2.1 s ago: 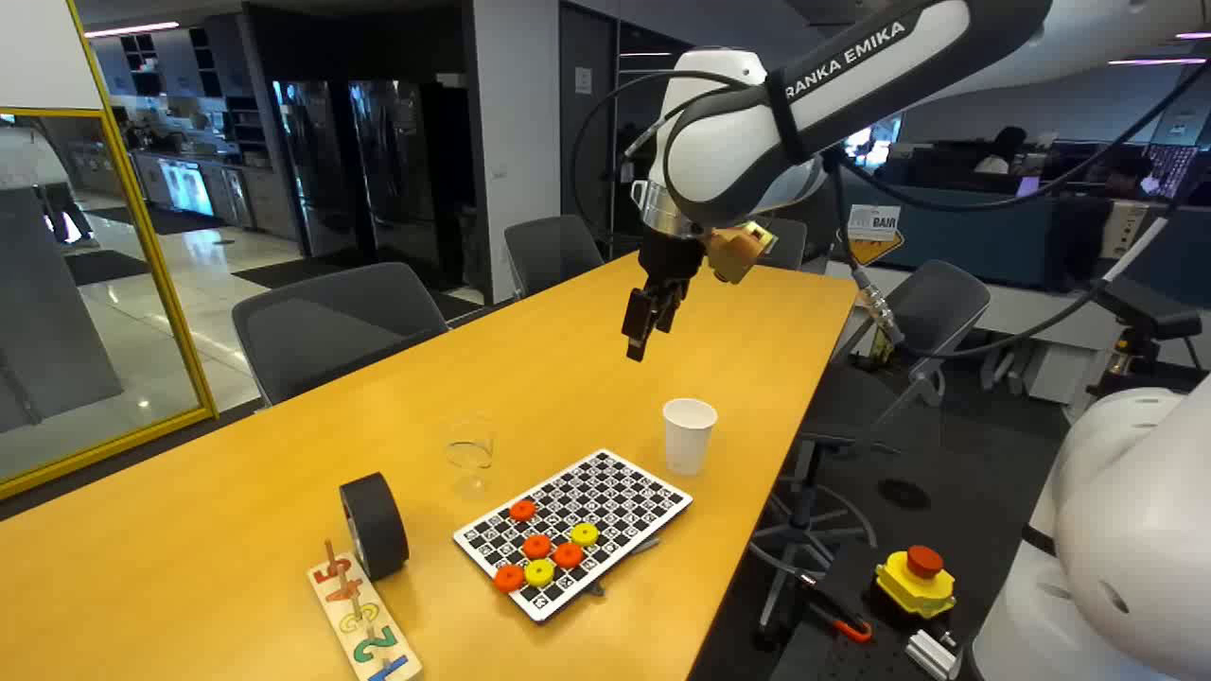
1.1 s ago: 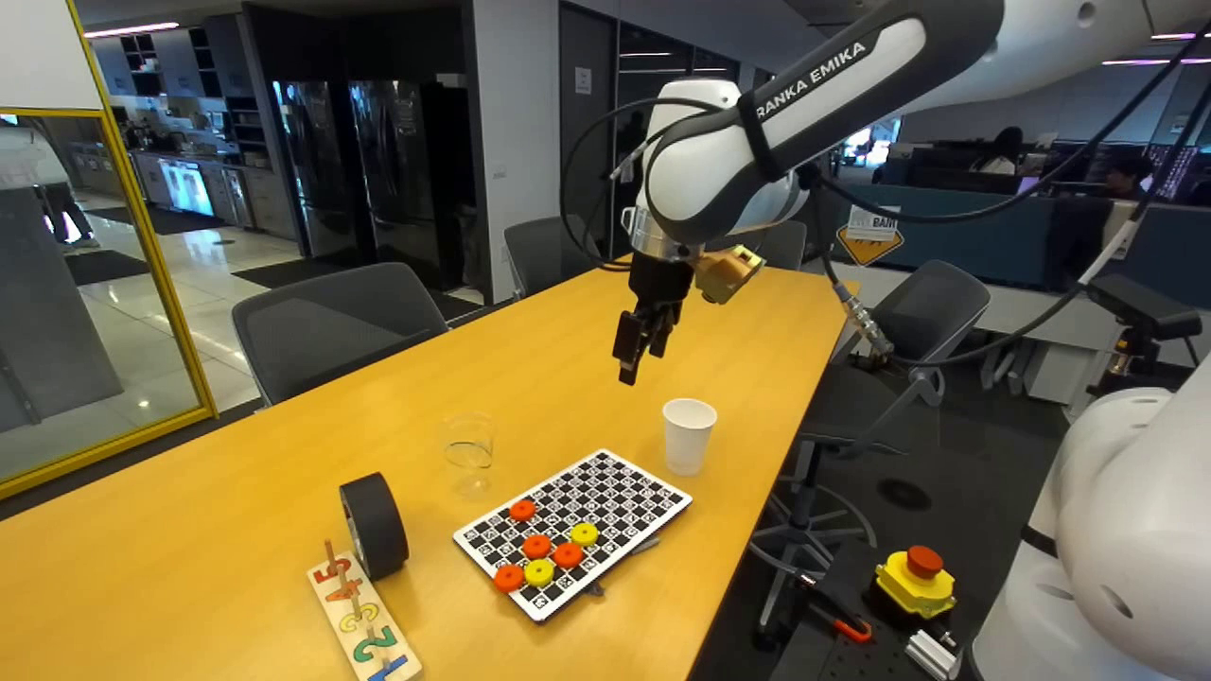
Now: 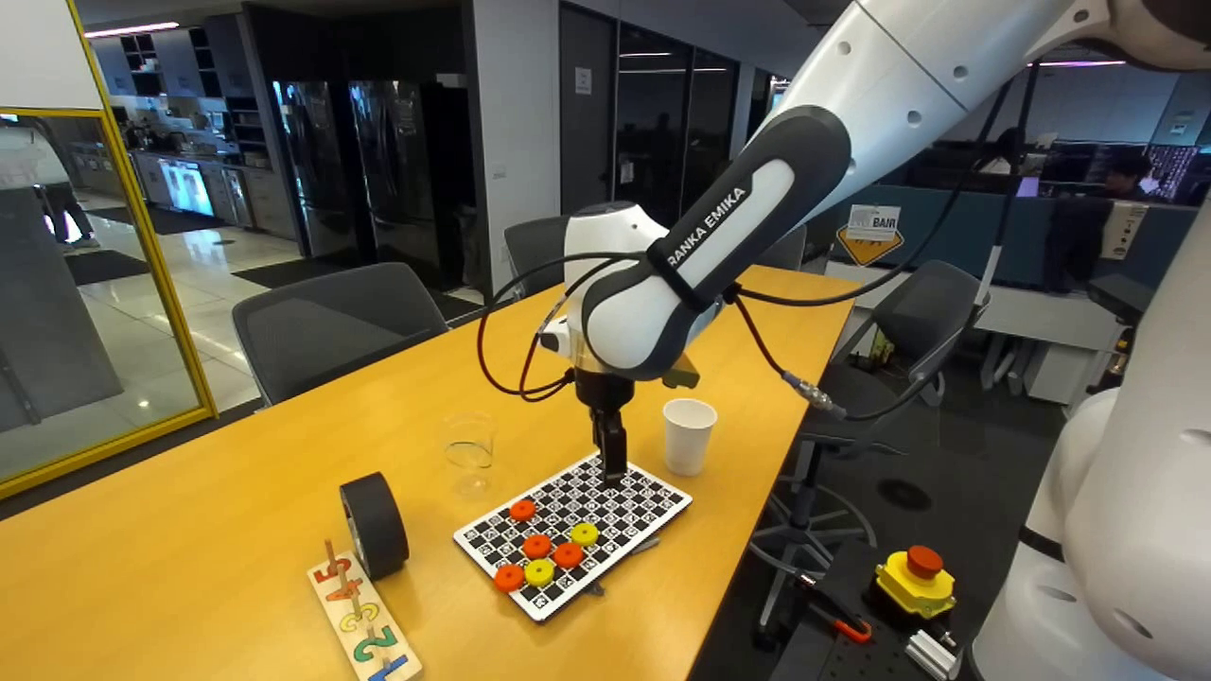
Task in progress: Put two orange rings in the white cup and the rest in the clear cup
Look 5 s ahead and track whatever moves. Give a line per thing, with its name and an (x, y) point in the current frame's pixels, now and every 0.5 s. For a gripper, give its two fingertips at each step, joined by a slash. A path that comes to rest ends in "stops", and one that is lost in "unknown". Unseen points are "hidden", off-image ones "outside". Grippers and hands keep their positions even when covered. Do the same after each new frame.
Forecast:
yellow ring: (585, 533) (585, 533) (585, 533) (585, 533) (585, 533) (584, 533) (582, 532) (587, 510) (610, 457) (641, 415) (673, 410)
gripper: (600, 443)/(612, 484) (557, 488)/(589, 528) (559, 509)/(602, 543) (569, 514)/(613, 545) (567, 518)/(611, 546) (567, 518)/(610, 546) (573, 523)/(596, 539) (581, 514)/(599, 527) (605, 445)/(619, 458) (640, 407)/(650, 420) (672, 403)/(678, 416)

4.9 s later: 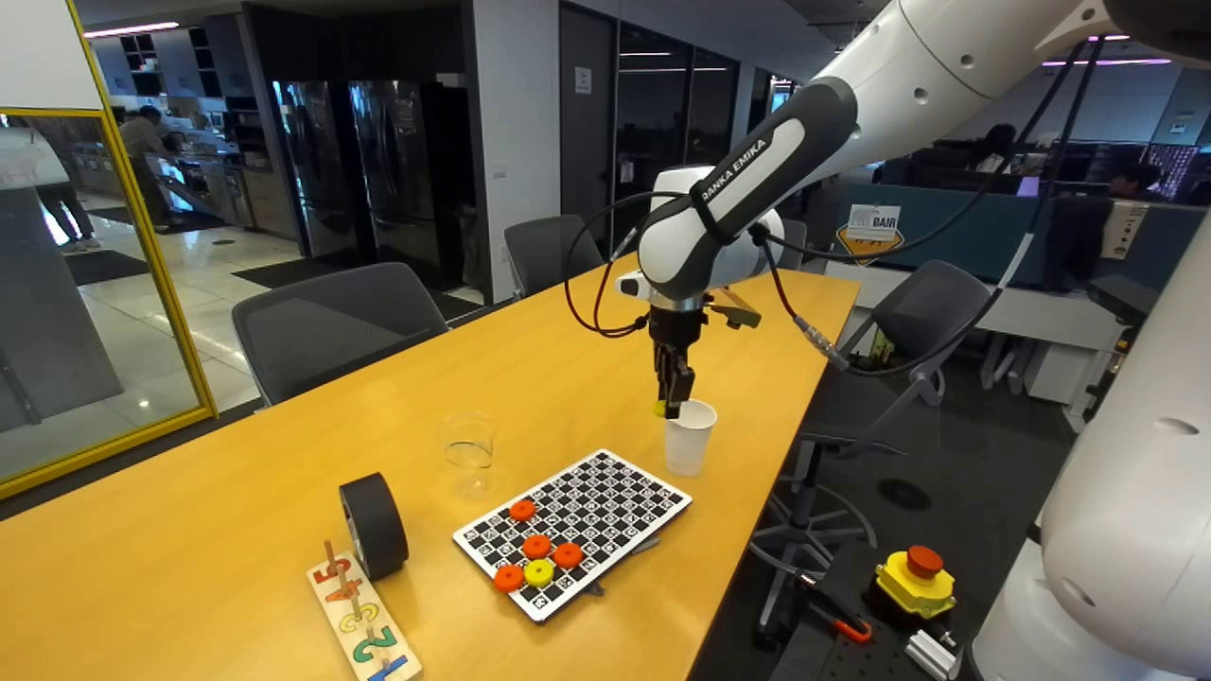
yellow ring: (668, 409) (687, 414) (692, 409) (693, 406) (691, 409) hidden hidden hidden hidden hidden hidden
gripper: (666, 403)/(672, 416) (689, 408)/(694, 421) (701, 406)/(705, 419) (697, 401)/(700, 413) (694, 404)/(697, 416) (693, 396)/(697, 416) (678, 387)/(684, 414) (622, 402)/(631, 433) (589, 440)/(602, 474) (577, 483)/(590, 522) (571, 517)/(584, 562)

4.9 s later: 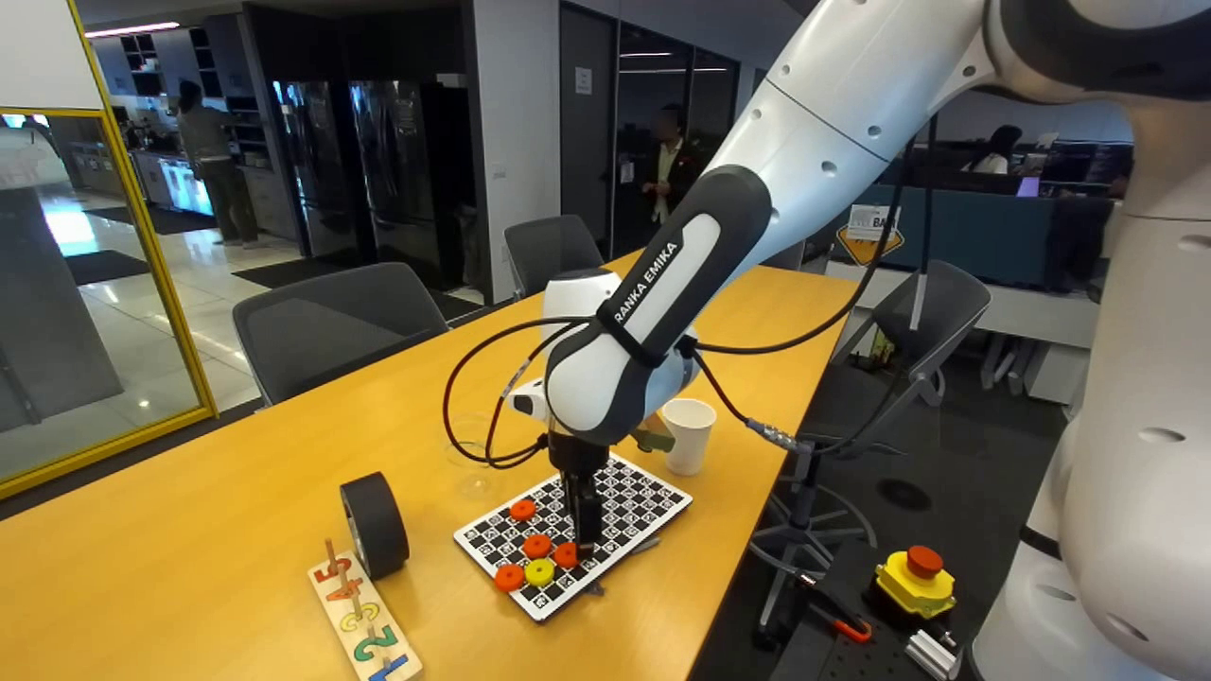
orange ring: (568, 554) (568, 554) (568, 554) (568, 554) (568, 554) (564, 537) (543, 456) (513, 440) (483, 424) (471, 436) (471, 465)
gripper: (571, 511)/(585, 555) (573, 524)/(584, 571) (574, 530)/(583, 576) (566, 531)/(574, 577) (562, 541)/(564, 564) (562, 528)/(563, 549) (540, 448)/(540, 466) (503, 411)/(501, 428) (475, 412)/(475, 427) (467, 414)/(467, 428) (468, 398)/(468, 428)

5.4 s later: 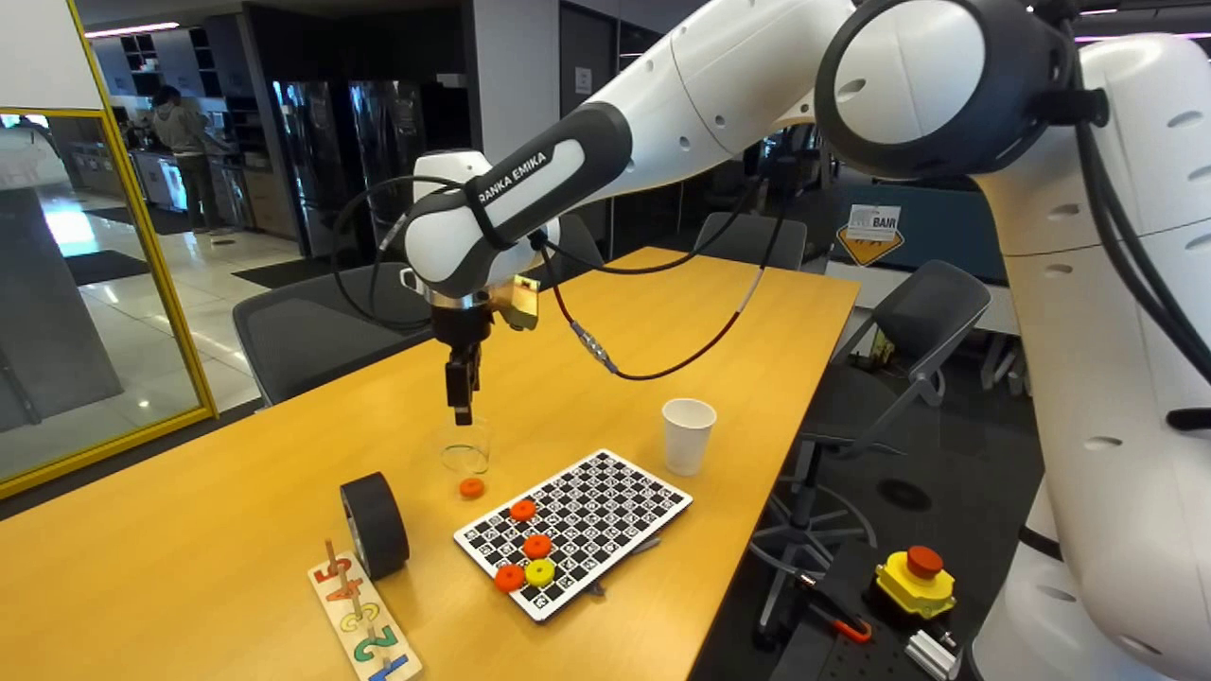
orange ring: (522, 509) (522, 509) (522, 509) (522, 509) (522, 509) (524, 508) (526, 507) (528, 495) (526, 449) (503, 422) (479, 407)
gripper: (474, 390)/(467, 422) (507, 429)/(481, 464) (529, 463)/(485, 493) (545, 484)/(497, 509) (549, 498)/(500, 522) (549, 497)/(499, 519) (540, 500)/(512, 514) (538, 491)/(515, 502) (539, 442)/(516, 452) (514, 415)/(490, 424) (489, 402)/(466, 412)

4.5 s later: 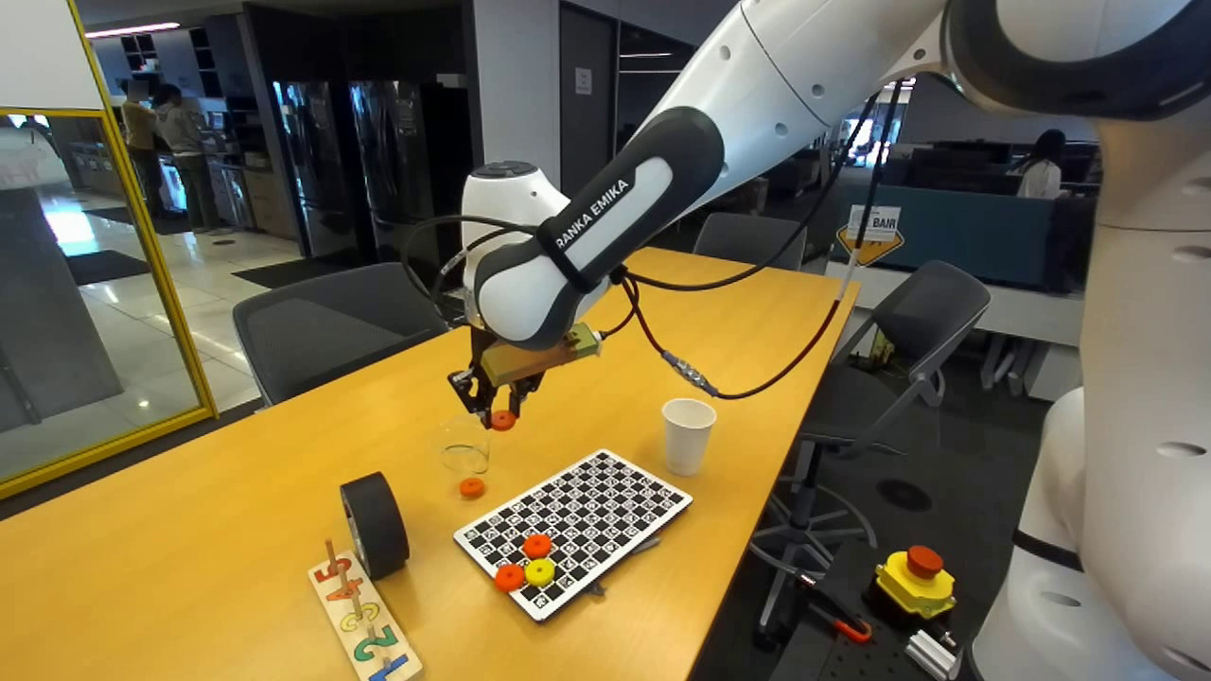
orange ring: (501, 420) (478, 408) (462, 422) (469, 468) (473, 479) stops
gripper: (512, 414)/(488, 423) (487, 402)/(464, 412) (472, 416)/(450, 426) (477, 419)/(445, 433) (485, 403)/(435, 425) (521, 446)/(472, 478) (564, 497)/(509, 528) (570, 529)/(507, 545) (576, 542)/(512, 554) (573, 534)/(510, 545) (567, 536)/(504, 548)

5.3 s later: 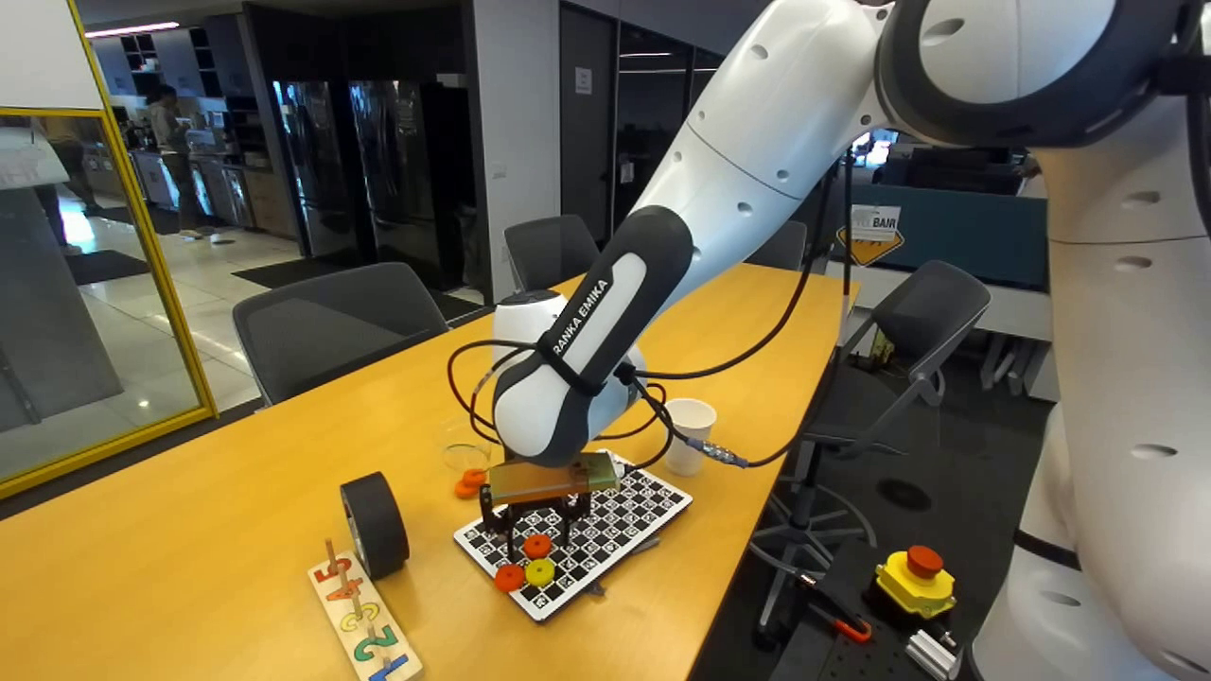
orange ring: (537, 545) (536, 543) (534, 491) (513, 440) (493, 428) (482, 450) (470, 472) (466, 481) stops
gripper: (562, 541)/(512, 550) (550, 539)/(522, 544) (551, 497)/(524, 502) (528, 425)/(501, 429) (499, 411)/(473, 415) (486, 419)/(461, 425) (494, 412)/(445, 424) (516, 419)/(459, 437) (550, 470)/(502, 507) (572, 509)/(552, 560) (553, 522)/(551, 576)

